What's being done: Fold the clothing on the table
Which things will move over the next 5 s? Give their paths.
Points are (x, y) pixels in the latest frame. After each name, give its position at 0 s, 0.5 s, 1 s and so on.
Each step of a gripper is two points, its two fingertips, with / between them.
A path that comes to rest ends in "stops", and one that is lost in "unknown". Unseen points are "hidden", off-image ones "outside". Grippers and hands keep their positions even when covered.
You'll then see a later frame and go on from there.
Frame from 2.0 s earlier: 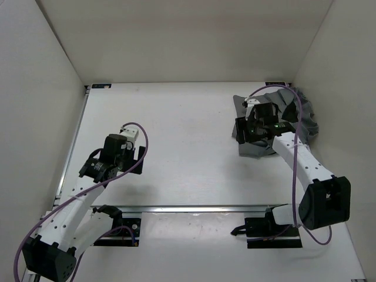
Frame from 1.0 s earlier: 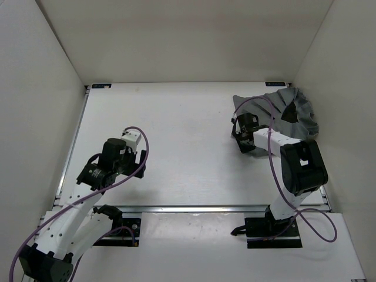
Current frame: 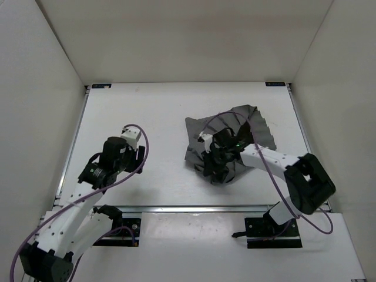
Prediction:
grey pleated skirt: (230, 142) (233, 139) (234, 139) (234, 139) (217, 134) (185, 118) (190, 99) (194, 96) (192, 131) (193, 137) (193, 143)
robot's left gripper: (129, 158)/(144, 163) (160, 147)/(173, 147) (178, 126)/(190, 125) (190, 124)/(193, 124) (176, 124)/(176, 124) (144, 88)/(144, 88) (145, 60)/(145, 60) (148, 112)/(148, 112) (155, 165)/(155, 164) (147, 150)/(155, 149) (156, 152)/(157, 152)
robot's right gripper: (205, 174)/(205, 174) (217, 173)/(217, 173) (220, 177)/(220, 177) (221, 176)/(221, 176) (226, 157)/(226, 157) (234, 122)/(234, 122) (229, 63)/(229, 63) (226, 117)/(226, 117) (225, 164)/(225, 164) (231, 154)/(232, 154) (222, 165)/(222, 165)

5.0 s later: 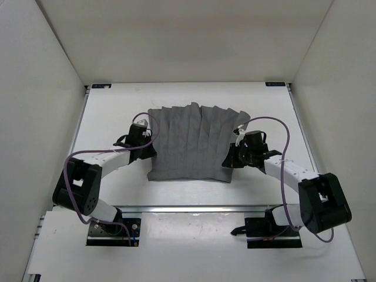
grey pleated skirt: (193, 143) (191, 142) (189, 141) (189, 141) (189, 141) (189, 140) (195, 146) (202, 152) (206, 153) (205, 151) (204, 150)
robot's left gripper: (156, 153)/(156, 152) (157, 159)/(158, 159) (151, 150)/(161, 148) (140, 169)/(153, 169) (142, 174)/(155, 174) (152, 172)/(152, 172) (146, 170)/(148, 169) (149, 159)/(151, 159) (160, 133)/(168, 131) (152, 134)/(162, 131) (152, 165)/(162, 161)
robot's right gripper: (222, 164)/(222, 164) (220, 166)/(220, 166) (212, 159)/(217, 158) (217, 172)/(226, 163) (219, 177)/(228, 169) (222, 170)/(222, 170) (225, 175)/(225, 175) (233, 174)/(233, 174) (234, 146)/(235, 146) (235, 133)/(252, 136) (240, 151)/(256, 159)

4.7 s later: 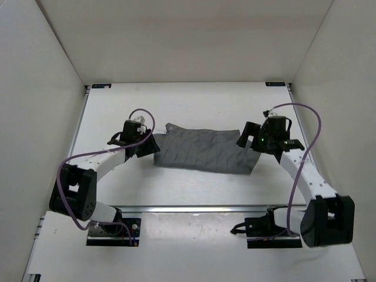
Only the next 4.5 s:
grey pleated skirt: (205, 150) (204, 150) (201, 151) (197, 152) (192, 151) (179, 149) (168, 147) stops
robot's left gripper: (150, 152)/(160, 149) (152, 166)/(160, 162) (156, 160)/(156, 160) (149, 165)/(149, 165) (150, 168)/(150, 168) (152, 164)/(152, 164) (150, 165)/(150, 165) (149, 166)/(149, 166) (149, 168)/(154, 166) (137, 147)/(151, 142)
robot's right gripper: (238, 142)/(255, 147) (239, 154)/(254, 163) (237, 159)/(251, 167) (233, 167)/(242, 174) (237, 160)/(237, 160) (182, 131)/(182, 131) (155, 156)/(155, 156) (151, 159)/(151, 159) (149, 161)/(151, 158) (176, 138)/(185, 125)

